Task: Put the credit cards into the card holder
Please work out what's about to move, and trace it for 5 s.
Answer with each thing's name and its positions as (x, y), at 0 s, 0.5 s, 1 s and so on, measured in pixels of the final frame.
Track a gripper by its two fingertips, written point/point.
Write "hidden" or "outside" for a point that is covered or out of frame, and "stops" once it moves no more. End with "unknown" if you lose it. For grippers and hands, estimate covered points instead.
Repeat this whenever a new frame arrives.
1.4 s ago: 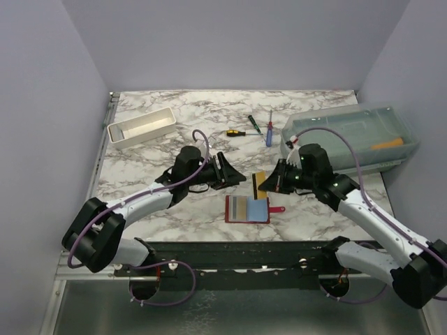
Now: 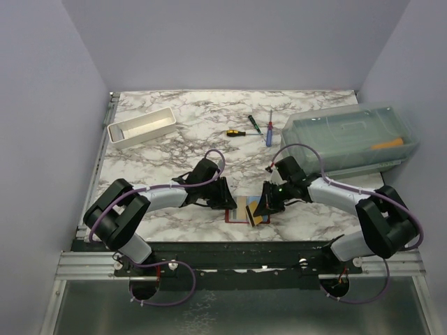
gold credit card: (255, 213) (253, 209) (250, 205) (249, 203) (249, 203) (248, 203) (247, 202) (247, 202) (248, 202) (249, 200) (249, 199)
robot's right gripper: (255, 214)/(255, 214) (252, 211)/(252, 211) (251, 206)/(251, 206) (249, 204)/(249, 204) (250, 204)/(250, 204) (251, 204)/(251, 204) (248, 203)/(248, 203) (249, 204)/(249, 204) (250, 203)/(250, 203) (249, 202)/(249, 202) (248, 199)/(248, 199)

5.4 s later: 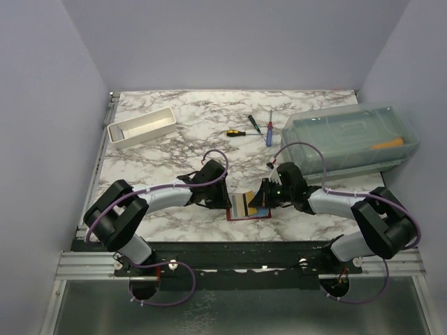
gold credit card: (251, 203) (249, 204) (247, 205) (249, 208) (256, 210) (259, 208) (262, 207) (263, 206) (256, 208) stops
red card holder: (249, 207) (248, 207) (248, 207) (251, 209) (258, 210) (260, 209) (261, 208) stops
robot's left gripper: (225, 206)/(230, 205) (225, 206)/(230, 205) (225, 206)/(230, 205) (225, 206)/(230, 205) (226, 205)/(232, 204) (229, 212)/(237, 211) (238, 210)/(244, 208) (241, 215)/(244, 214) (242, 214)/(244, 213) (198, 184)/(214, 177) (120, 132)/(141, 122)
robot's right gripper: (250, 205)/(250, 205) (249, 207)/(249, 207) (246, 206)/(250, 207) (238, 207)/(249, 208) (246, 208)/(262, 209) (246, 209)/(262, 208) (248, 201)/(266, 200) (254, 209)/(271, 208) (245, 207)/(260, 207) (250, 201)/(266, 200) (247, 193)/(264, 190)

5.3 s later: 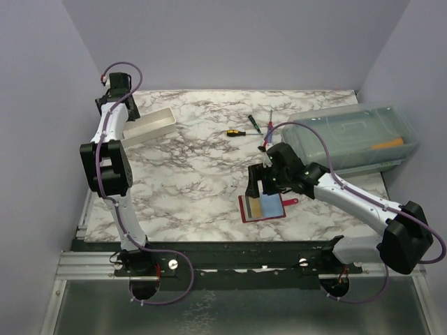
robot's left gripper: (109, 125)/(128, 120) (110, 136)/(126, 133) (112, 136)/(119, 135) (114, 135)/(120, 134) (113, 135)/(120, 134) (112, 132)/(115, 132) (111, 133)/(117, 132) (111, 133)/(115, 133) stops

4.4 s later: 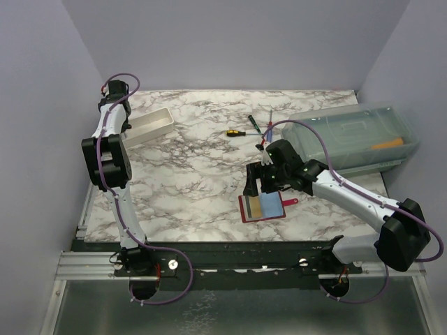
grey credit card: hidden hidden hidden hidden hidden hidden hidden hidden hidden (242, 156) (249, 164)
robot's left gripper: (113, 135)/(113, 135) (112, 134)/(112, 134) (107, 130)/(118, 128) (107, 136)/(123, 136) (105, 138)/(120, 138) (109, 137)/(115, 137) (112, 134)/(113, 134) (112, 124)/(112, 124) (169, 109)/(169, 109) (239, 157)/(239, 157) (245, 167)/(245, 167)
robot's right gripper: (244, 193)/(260, 189) (244, 193)/(260, 189) (244, 194)/(260, 190) (243, 194)/(259, 190) (243, 194)/(259, 190) (243, 193)/(259, 189) (243, 194)/(259, 190) (243, 194)/(259, 190) (245, 189)/(261, 187) (244, 167)/(257, 168) (252, 171)/(252, 171)

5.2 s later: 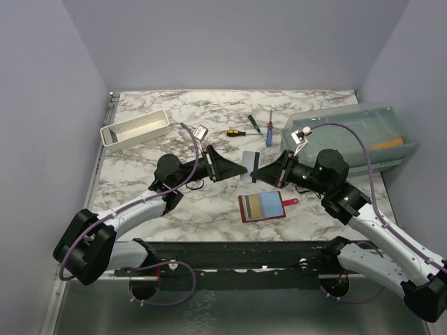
gold credit card: (255, 207) (255, 207) (255, 207) (255, 207) (255, 207) (255, 207) (255, 207) (256, 207) (252, 208) (249, 208) (245, 209)
red card holder: (262, 207) (262, 207) (262, 207) (262, 207) (262, 207) (262, 207) (262, 207) (263, 207) (260, 207) (257, 208) (252, 210)
grey credit card: (250, 167) (246, 179) (251, 210) (254, 211) (256, 210) (258, 207) (260, 205) (262, 206) (259, 207) (257, 208) (252, 209)
robot's left gripper: (246, 169)/(247, 169) (248, 180)/(248, 180) (252, 211)/(252, 211) (255, 211)/(255, 211) (258, 211)/(258, 211) (259, 206)/(259, 206) (262, 206)/(262, 206) (263, 207)/(264, 207) (259, 209)/(266, 204) (260, 209)/(271, 203) (251, 211)/(265, 208)
robot's right gripper: (252, 173)/(252, 173) (252, 181)/(256, 182) (268, 201)/(273, 201) (277, 206)/(277, 206) (276, 206)/(276, 206) (276, 206)/(276, 206) (276, 206)/(276, 206) (277, 204)/(280, 204) (277, 203)/(281, 203) (276, 202)/(279, 202) (272, 205)/(275, 205)

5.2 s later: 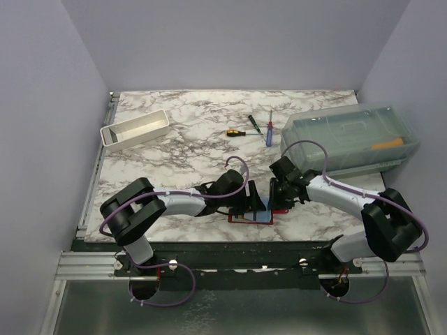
robot's left gripper: (250, 211)/(265, 208) (250, 212)/(264, 211) (246, 213)/(261, 211) (251, 217)/(268, 216) (243, 213)/(261, 213) (238, 212)/(255, 212) (237, 209)/(253, 208) (243, 216)/(260, 217) (241, 211)/(259, 212) (246, 212)/(263, 214) (248, 214)/(264, 218)
robot's right gripper: (269, 207)/(276, 208) (265, 202)/(276, 204) (260, 206)/(269, 207) (262, 207)/(269, 208) (263, 207)/(270, 208) (258, 207)/(268, 209) stops

